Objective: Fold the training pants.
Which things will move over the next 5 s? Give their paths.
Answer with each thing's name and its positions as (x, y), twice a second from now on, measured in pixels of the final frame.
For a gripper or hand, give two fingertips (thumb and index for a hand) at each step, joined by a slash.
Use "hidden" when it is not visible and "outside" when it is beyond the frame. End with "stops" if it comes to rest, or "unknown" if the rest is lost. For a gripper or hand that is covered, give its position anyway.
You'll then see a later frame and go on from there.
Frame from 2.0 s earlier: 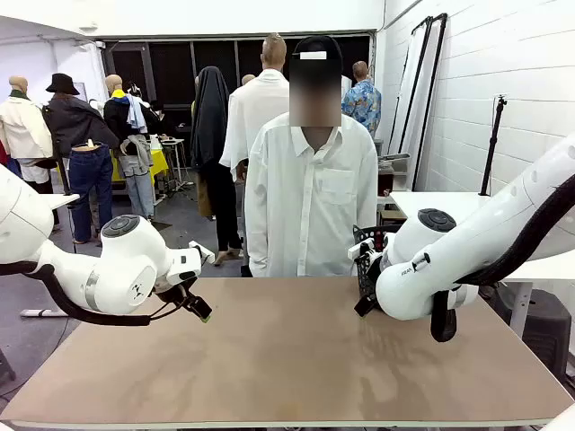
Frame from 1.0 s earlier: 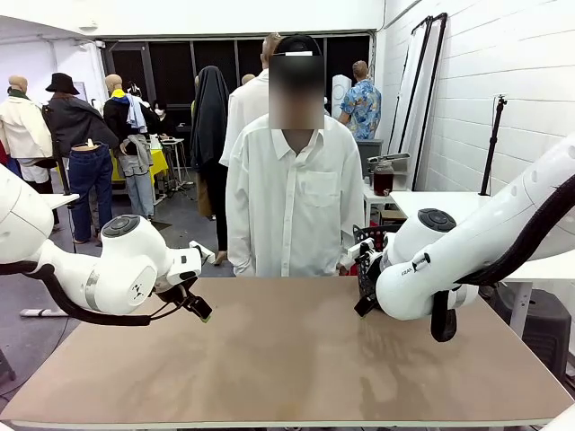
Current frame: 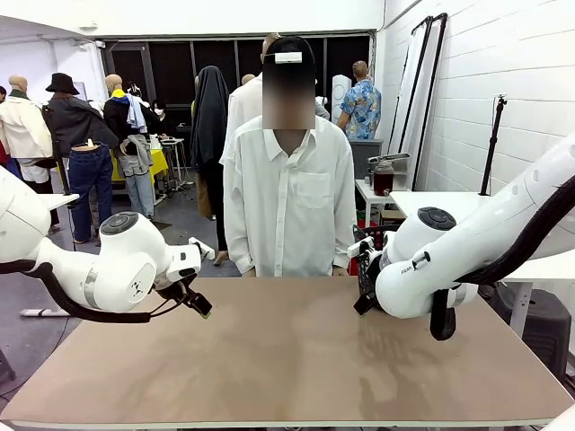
gray training pants: hidden hidden (395, 268) (395, 268) (395, 268) (395, 268) (395, 268) (395, 268) (396, 269) (396, 258) (384, 194)
hand on the left: (256, 283)/(251, 291) outside outside (273, 284)/(269, 293) (276, 282)/(271, 291) (276, 277)/(270, 286) (339, 203)/(345, 205) (395, 238)/(403, 244) (402, 265)/(412, 268) (402, 248)/(411, 249) (372, 165)/(373, 174)
hand on the right: (333, 281)/(338, 289) (337, 281)/(342, 290) (341, 281)/(346, 290) (346, 278)/(350, 288) (346, 277)/(350, 286) (346, 276)/(350, 286) (346, 276)/(350, 286) (345, 275)/(351, 285) (347, 274)/(352, 284) (349, 274)/(354, 284) outside
robot's left gripper: (207, 317)/(183, 303) (201, 294)/(177, 280) (199, 274)/(174, 259) (200, 255)/(175, 238) (200, 247)/(174, 231) stops
robot's right gripper: (383, 298)/(359, 314) (380, 277)/(354, 290) (389, 248)/(363, 259) (394, 235)/(367, 248) stops

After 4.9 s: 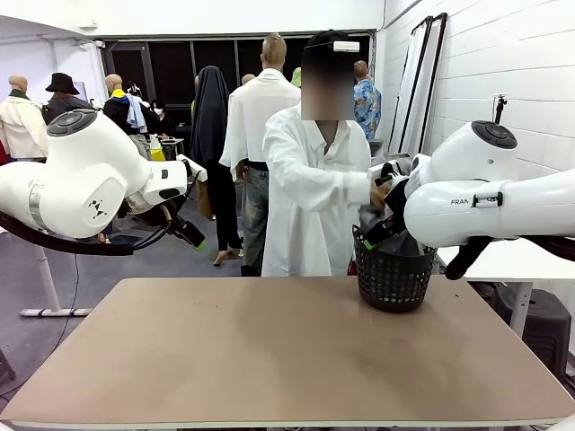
gray training pants: (393, 218) (350, 96) (270, 157) (281, 201) (288, 217) (291, 216) (291, 213) (292, 225) (296, 251) (295, 268) (271, 169)
hand on the left: (389, 184)/(393, 198) (303, 88)/(295, 79) (251, 126)/(253, 137) (264, 171)/(260, 180) (256, 206)/(252, 215) (264, 176)/(263, 185) (273, 138)/(274, 145) (266, 151)/(269, 158) (258, 185)/(260, 194) (250, 216)/(254, 223) (216, 72)/(219, 76)
hand on the right: outside (366, 242)/(372, 250) (349, 160)/(334, 176) (309, 173)/(301, 180) (290, 159)/(287, 167) (284, 136)/(280, 146) (298, 156)/(292, 165) (318, 188)/(313, 196) (331, 211)/(331, 220) (328, 223)/(330, 232) (347, 61)/(344, 68)

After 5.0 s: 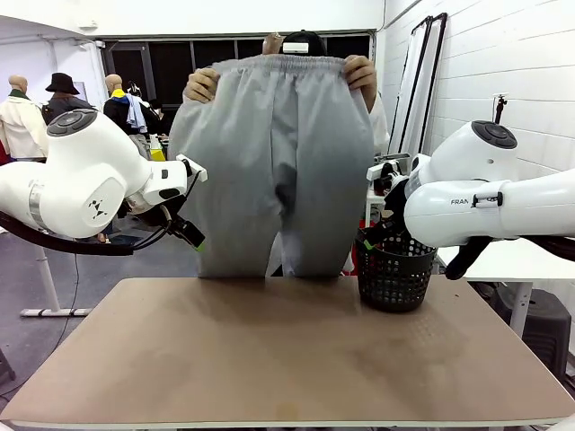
gray training pants: (271, 169) (279, 185) (283, 191) (287, 197) (291, 201) (293, 201) (295, 202) (294, 200) (294, 199) (289, 191) (283, 190)
hand on the left: (216, 72)/(219, 76) (209, 80)/(214, 92) (231, 91)/(235, 101) (254, 102)/(257, 110) (269, 111)/(273, 115) (263, 115)/(270, 114) (267, 120)/(273, 128) (261, 117)/(261, 126) (283, 115)/(288, 128) (286, 98)/(290, 112) (280, 92)/(282, 107)
hand on the right: (347, 61)/(344, 68) (345, 81)/(341, 92) (329, 91)/(323, 101) (312, 102)/(305, 109) (300, 111)/(293, 116) (306, 113)/(301, 120) (307, 117)/(301, 124) (306, 113)/(301, 120) (304, 129)/(298, 136) (312, 202)/(308, 212) (324, 232)/(321, 239)

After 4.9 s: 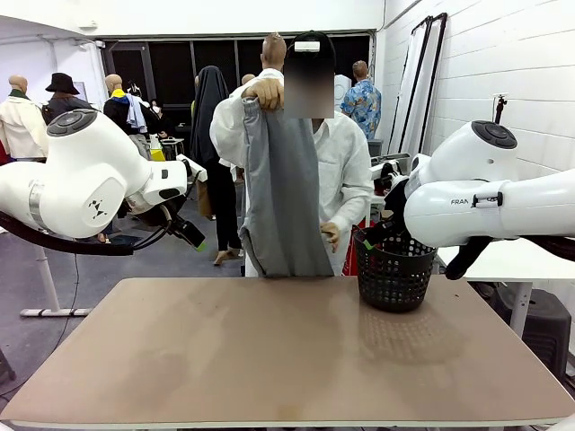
gray training pants: (283, 189) (285, 190) (285, 197) (289, 201) (291, 202) (288, 201) (289, 203) (289, 206) (281, 204) (274, 209) (277, 195)
hand on the left: (279, 92)/(281, 108) (283, 92)/(285, 106) (287, 106)/(287, 118) (279, 118)/(281, 132) (275, 124)/(279, 138) (275, 120)/(279, 132) (284, 124)/(287, 138) (287, 130)/(292, 145) (282, 129)/(285, 145) (279, 136)/(279, 153) (286, 111)/(285, 127)
hand on the right: (323, 225)/(320, 231) (324, 260)/(323, 272) (327, 128)/(323, 133) (308, 124)/(312, 130) (302, 122)/(303, 130) (307, 123)/(300, 131) (304, 126)/(296, 133) (300, 130)/(292, 136) (310, 129)/(313, 130) (333, 214)/(339, 224) (348, 243)/(352, 253)

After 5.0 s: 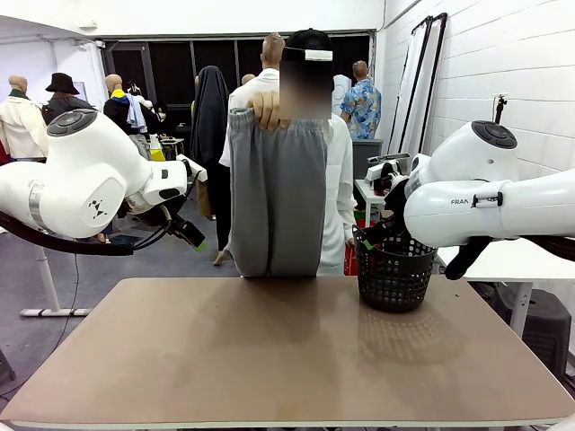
gray training pants: (277, 195) (278, 213) (281, 222) (284, 230) (287, 239) stops
hand on the left: (286, 111)/(285, 127) (281, 136)/(279, 154) (286, 148)/(284, 165) (291, 160)/(289, 176) (296, 172)/(294, 188) stops
robot's left gripper: (201, 247)/(175, 231) (201, 247)/(175, 231) (201, 247)/(175, 231) (201, 247)/(175, 231) (197, 254)/(176, 234) (182, 254)/(175, 230) (171, 259)/(176, 232) (177, 259)/(185, 233) (195, 267)/(204, 240) (216, 261)/(221, 233) (228, 258)/(232, 230)
robot's right gripper: (395, 232)/(368, 245) (395, 232)/(368, 245) (395, 232)/(368, 245) (395, 232)/(368, 245) (393, 230)/(369, 246) (396, 226)/(383, 249) (395, 225)/(389, 251) (388, 225)/(383, 252) (366, 227)/(365, 253) (351, 229)/(350, 254) (343, 229)/(343, 254)

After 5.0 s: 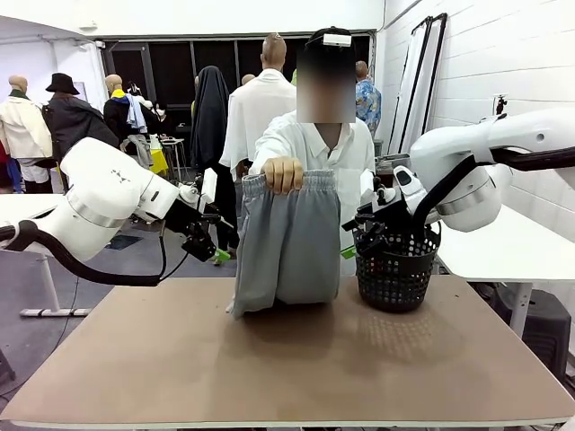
robot's left gripper: (228, 258)/(232, 230) (232, 257)/(235, 230) (241, 256)/(244, 230) (245, 248)/(245, 223) (250, 245)/(251, 219) (256, 245)/(258, 221) (268, 241)/(269, 218) (271, 234)/(272, 212) (264, 224)/(264, 203) (272, 236)/(273, 216) (276, 231)/(276, 215)
robot's right gripper: (343, 229)/(343, 254) (342, 231)/(341, 254) (335, 222)/(334, 247) (329, 227)/(329, 252) (325, 226)/(327, 250) (320, 217)/(321, 241) (311, 217)/(314, 240) (310, 212)/(313, 234) (308, 210)/(313, 232) (307, 210)/(311, 231) (304, 213)/(307, 226)

